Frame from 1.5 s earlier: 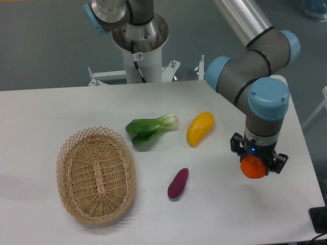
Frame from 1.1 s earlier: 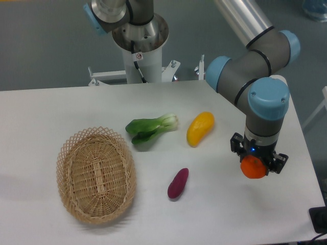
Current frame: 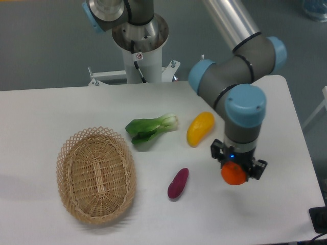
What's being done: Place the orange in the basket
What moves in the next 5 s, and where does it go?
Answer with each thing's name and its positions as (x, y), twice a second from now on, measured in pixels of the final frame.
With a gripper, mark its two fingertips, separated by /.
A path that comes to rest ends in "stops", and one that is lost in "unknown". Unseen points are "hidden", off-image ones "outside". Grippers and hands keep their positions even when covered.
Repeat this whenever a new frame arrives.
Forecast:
orange: (234, 173) (189, 182) (145, 187) (122, 186) (116, 184) (112, 182) stops
gripper: (247, 177)/(227, 167) (201, 185)/(182, 175) (154, 192)/(136, 182) (120, 188)/(104, 178) (115, 186)/(98, 173) (117, 189)/(96, 174) (123, 191)/(99, 179) (166, 191)/(137, 184) (215, 176)/(185, 168) (241, 163)/(212, 150) (249, 161)/(221, 147)

